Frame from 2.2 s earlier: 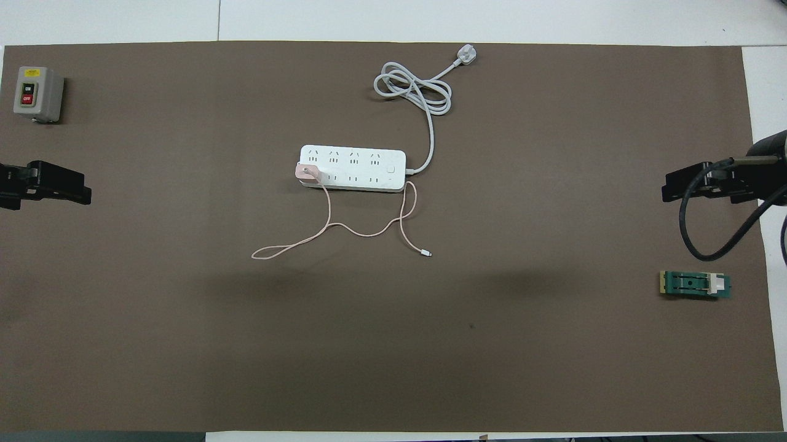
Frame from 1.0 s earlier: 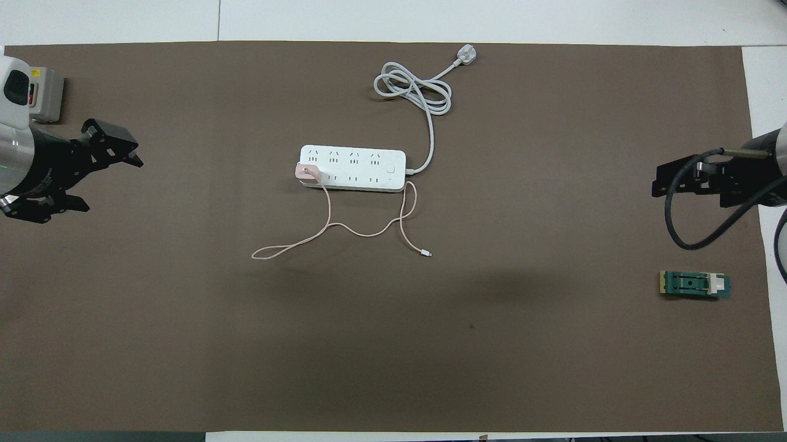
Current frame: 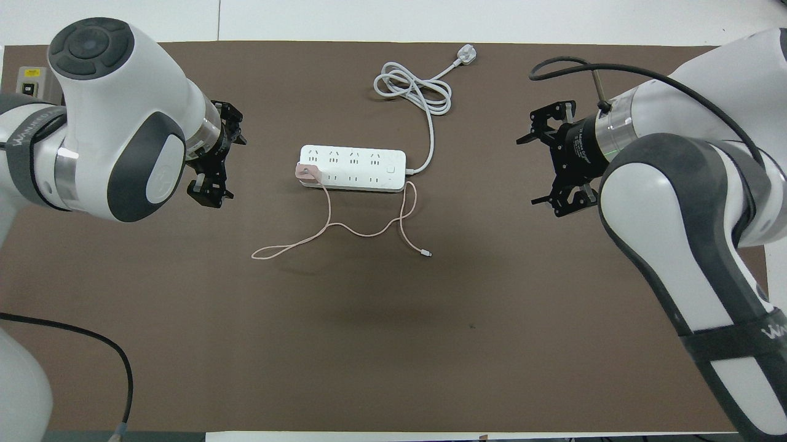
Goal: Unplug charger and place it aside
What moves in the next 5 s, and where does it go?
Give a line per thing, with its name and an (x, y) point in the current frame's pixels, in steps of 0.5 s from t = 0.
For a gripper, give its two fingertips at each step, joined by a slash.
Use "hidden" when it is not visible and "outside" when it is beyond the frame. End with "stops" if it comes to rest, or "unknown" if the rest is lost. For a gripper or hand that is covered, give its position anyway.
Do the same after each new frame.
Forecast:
robot's left gripper: (238, 143)/(227, 192) (270, 145)/(262, 192) (288, 145)/(281, 190) (300, 137)/(294, 181) (311, 148)/(306, 191) (311, 160)/(307, 190) (310, 166)/(309, 180) stops
robot's right gripper: (535, 198)/(521, 143) (473, 180)/(472, 129) (422, 189)/(425, 142) (400, 203)/(400, 159) (393, 190)/(391, 147) (389, 183)/(387, 141) (386, 185)/(384, 143) (375, 192)/(373, 150) (372, 194)/(370, 153) (377, 190)/(373, 148) (379, 190)/(376, 149)

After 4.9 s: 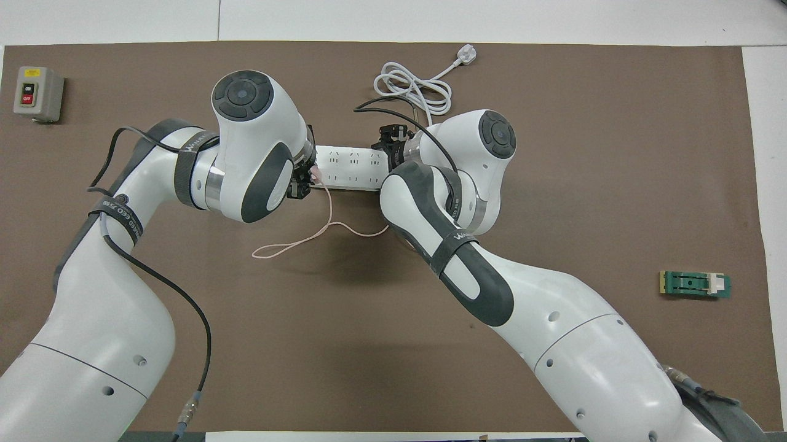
pink charger with cable: (307, 173) (307, 173) (307, 173) (307, 172) (302, 170) (282, 170) (246, 160) (167, 153) (124, 186) (132, 247) (149, 266)
robot's left gripper: (310, 166)/(309, 180) (310, 166)/(309, 180) (310, 166)/(309, 180) (310, 166)/(309, 180) (304, 165)/(302, 180) (284, 167)/(280, 183) (262, 150)/(251, 164) (181, 145)/(165, 152) (125, 188)/(109, 189) (129, 248)/(115, 247) (155, 267)/(142, 267)
robot's right gripper: (379, 190)/(375, 148) (379, 189)/(376, 149) (379, 189)/(377, 149) (379, 189)/(377, 149) (379, 189)/(377, 149) (379, 189)/(377, 149) (381, 189)/(378, 148) (390, 177)/(388, 133) (419, 175)/(416, 125) (480, 190)/(472, 135) (584, 198)/(549, 155)

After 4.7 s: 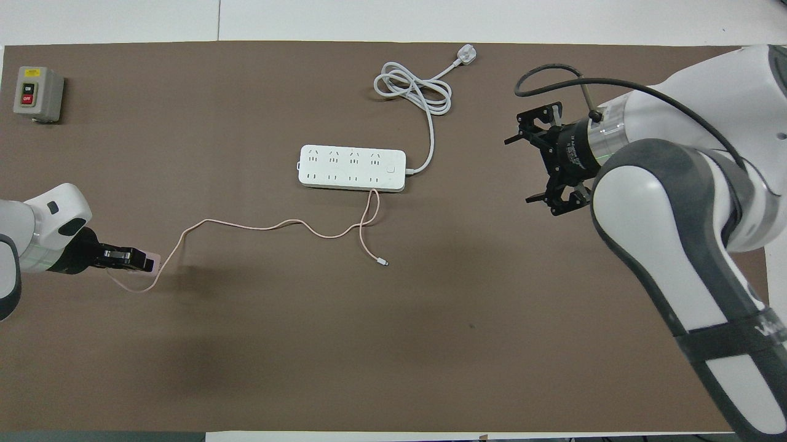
pink charger with cable: (146, 263) (152, 270) (156, 274) (158, 276) (158, 276) (156, 275) (149, 275) stops
robot's left gripper: (146, 264)/(133, 263) (157, 270)/(144, 270) (160, 275)/(147, 275) (162, 277)/(149, 277) (161, 278)/(148, 278) (164, 278)/(145, 279) (149, 277)/(110, 280) (101, 273)/(59, 276) (37, 242)/outside (12, 223)/outside (36, 212)/outside
robot's right gripper: (526, 196)/(508, 143) (631, 198)/(583, 171) (696, 213)/(635, 205) (714, 198)/(655, 203) (725, 200)/(665, 207) (767, 201)/(705, 206) stops

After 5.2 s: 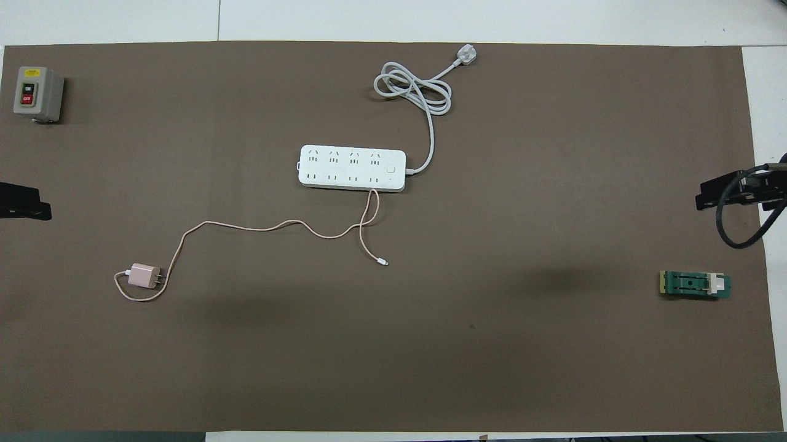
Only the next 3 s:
robot's left gripper: (42, 212)/outside (42, 198)/outside (55, 188)/outside (55, 189)/outside (67, 199)/outside (75, 206)/(7, 214) (75, 210)/(7, 214)

